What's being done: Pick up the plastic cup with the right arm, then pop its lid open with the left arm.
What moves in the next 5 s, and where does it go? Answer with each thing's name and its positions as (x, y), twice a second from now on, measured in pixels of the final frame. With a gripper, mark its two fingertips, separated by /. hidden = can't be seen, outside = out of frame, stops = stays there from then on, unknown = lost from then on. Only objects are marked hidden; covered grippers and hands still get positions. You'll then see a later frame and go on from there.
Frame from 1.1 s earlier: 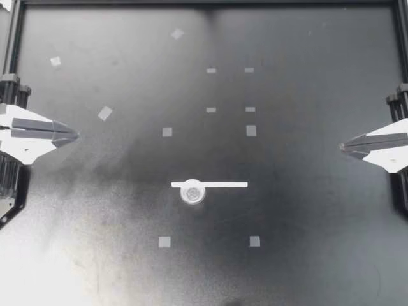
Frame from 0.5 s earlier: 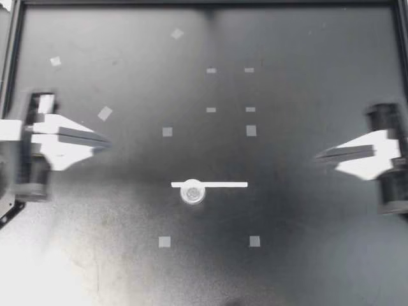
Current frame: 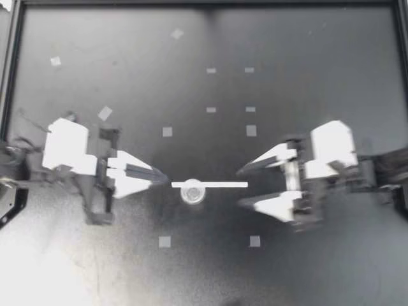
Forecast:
clear plastic cup: (193, 192) (193, 192) (193, 192) (193, 192) (193, 193) (194, 193) (198, 191) (203, 188) (209, 185) (223, 185) (225, 190)
clear plastic lid: (193, 192) (193, 192) (193, 192) (192, 192) (192, 193) (192, 193) (195, 191) (199, 188) (204, 185) (220, 185) (224, 212)
robot's left gripper: (158, 177)/(158, 177) (179, 190)/(179, 190) (181, 190)/(181, 190) (180, 187)/(180, 187) (179, 188)/(179, 188) (179, 189)/(179, 189) (180, 189)/(180, 189) (180, 189)/(180, 189) (178, 179)/(178, 179) (182, 186)/(179, 193) (200, 184)/(195, 184)
robot's right gripper: (245, 205)/(243, 166) (221, 209)/(223, 174) (211, 211)/(214, 177) (207, 212)/(210, 177) (204, 213)/(207, 179) (202, 214)/(206, 180) (200, 213)/(204, 181) (200, 204)/(201, 189) (213, 195)/(213, 179) (234, 194)/(232, 177) (230, 200)/(228, 183)

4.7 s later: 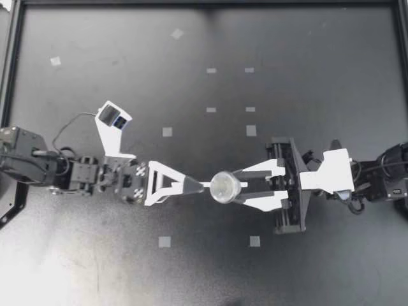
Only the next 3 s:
clear plastic cup: (226, 187) (224, 192) (230, 187) (237, 183) (236, 186) stops
clear plastic lid: (223, 187) (224, 229) (224, 254) stops
robot's left gripper: (195, 185)/(189, 186) (211, 180)/(192, 181) (181, 163)/(168, 201) (179, 156)/(173, 207) stops

